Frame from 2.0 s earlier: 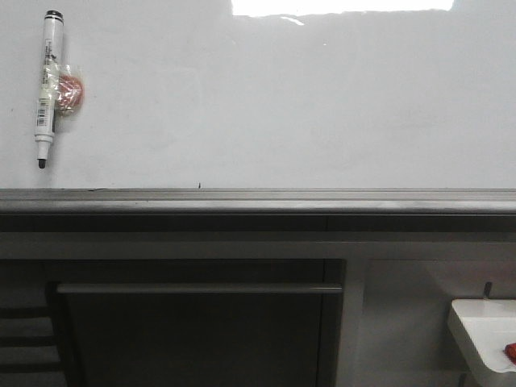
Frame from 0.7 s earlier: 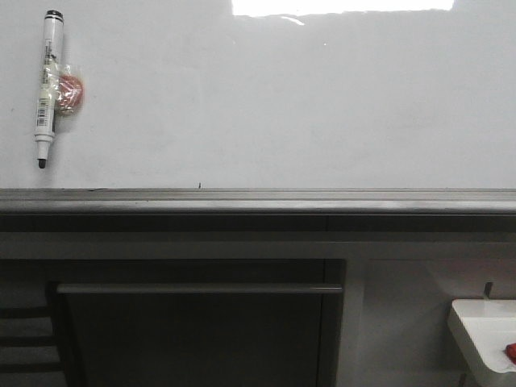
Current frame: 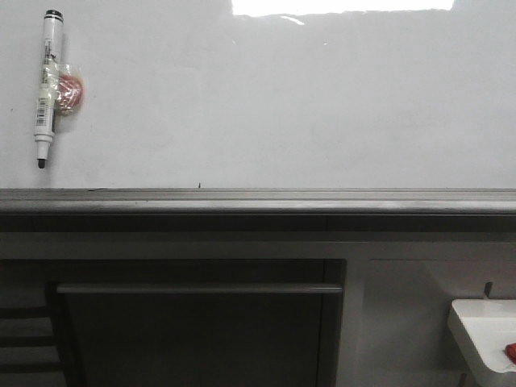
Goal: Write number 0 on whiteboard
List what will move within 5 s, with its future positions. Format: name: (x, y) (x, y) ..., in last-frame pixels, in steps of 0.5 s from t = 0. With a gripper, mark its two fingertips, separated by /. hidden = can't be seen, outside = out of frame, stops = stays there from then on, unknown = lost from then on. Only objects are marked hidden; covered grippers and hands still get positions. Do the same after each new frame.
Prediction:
white marker with taped red magnet: (52, 87) (52, 87) (52, 87) (52, 87) (52, 87) (76, 86) (150, 85) (202, 113) (207, 107) (211, 101) (207, 57)
left gripper: outside outside outside (64, 103)/(16, 90) (85, 113)/(37, 81) (79, 135)/(60, 121) (130, 148)/(115, 126) (167, 173)/(157, 139) (178, 158)/(163, 110) (188, 142)/(168, 81) outside
right gripper: outside outside outside outside outside outside outside (252, 100)/(261, 70) (232, 94)/(245, 77) (212, 89)/(229, 84) (213, 46)/(231, 43)

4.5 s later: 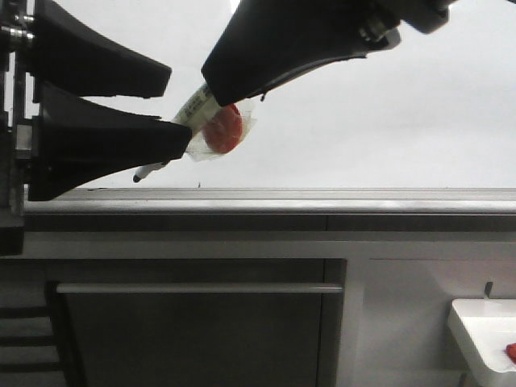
white marker with taped red magnet: (211, 101) (207, 57) (203, 14) (173, 67) (179, 37) (188, 66) (181, 71) (170, 64) (159, 59) (148, 57) (119, 73)
left gripper: (188, 142)/(168, 81) outside outside outside outside outside outside outside (93, 64)/(61, 22) (145, 109)/(118, 74) (132, 129)/(114, 95)
right gripper: (212, 89)/(229, 84) (213, 46)/(231, 43) (214, 4)/(234, 2) (173, 56)/(195, 53) (181, 24)/(205, 23) (191, 50)/(215, 48) (184, 52)/(210, 50) (175, 43)/(202, 40) (165, 34)/(193, 32) (153, 26)/(184, 25) outside

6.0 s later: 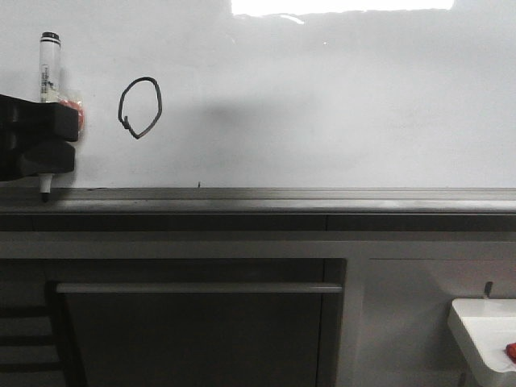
white marker with taped red magnet: (52, 115) (63, 115) stops
left gripper: (73, 157)/(77, 123) (83, 157)/(90, 123) (97, 150)/(94, 117) (64, 74)/(42, 39) outside outside outside outside outside outside outside

